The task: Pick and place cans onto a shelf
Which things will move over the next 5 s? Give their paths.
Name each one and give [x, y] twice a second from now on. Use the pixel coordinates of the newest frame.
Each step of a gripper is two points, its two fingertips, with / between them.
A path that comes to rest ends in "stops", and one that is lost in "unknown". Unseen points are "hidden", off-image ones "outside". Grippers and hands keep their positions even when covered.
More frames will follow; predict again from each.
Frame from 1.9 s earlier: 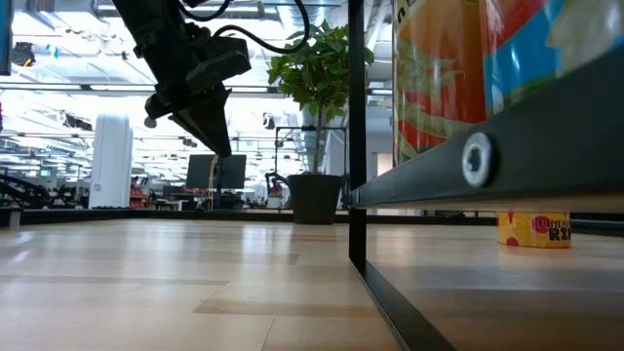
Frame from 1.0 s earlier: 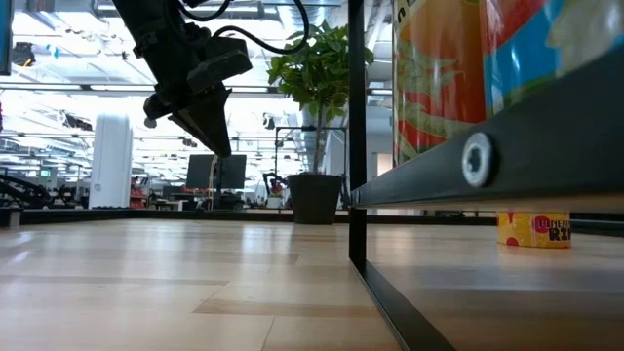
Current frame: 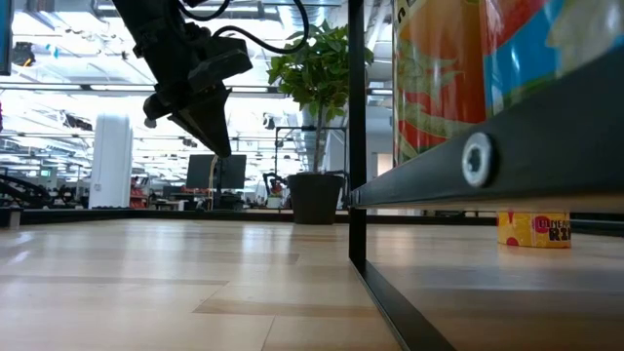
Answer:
robot's right gripper: outside [515, 54]/[515, 55] [499, 163]/[501, 164] [486, 181]/[493, 183] [532, 229]/[533, 224] [533, 217]/[533, 217] outside outside outside outside outside

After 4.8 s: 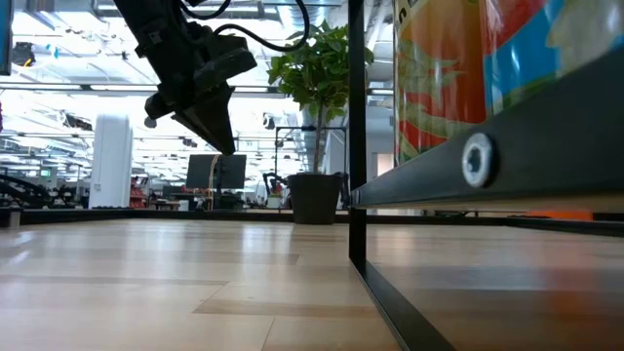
robot's right gripper: outside outside outside outside outside [534, 109]/[547, 112] [469, 93]/[480, 98] [451, 75]/[461, 81] [452, 32]/[457, 46] outside outside

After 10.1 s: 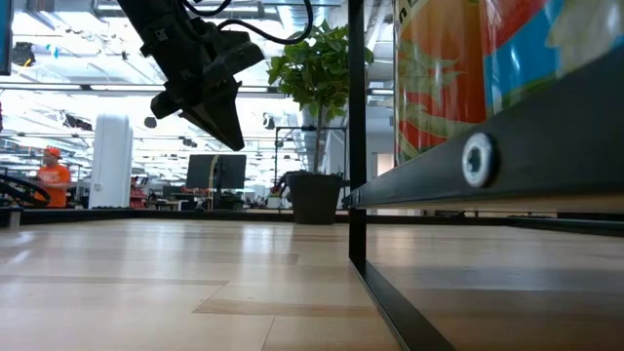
robot's left gripper: [239, 146]/[239, 146] [239, 146]/[239, 146] [239, 146]/[239, 146] [238, 147]/[238, 147] [232, 153]/[232, 153] [243, 148]/[243, 148] [272, 139]/[272, 139] [270, 70]/[270, 70] [233, 64]/[233, 64] [208, 60]/[208, 60] [213, 50]/[213, 50]

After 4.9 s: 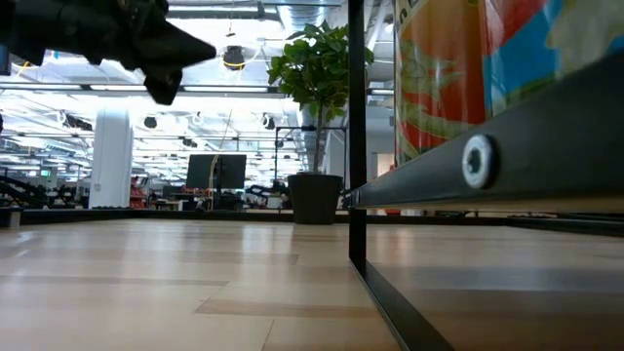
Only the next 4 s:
robot's left gripper: [214, 47]/[214, 47] [188, 61]/[188, 61] [171, 73]/[171, 73] [154, 79]/[154, 79] [155, 85]/[155, 85] stops
robot's right gripper: outside outside [544, 58]/[542, 59] [533, 76]/[529, 79] stops

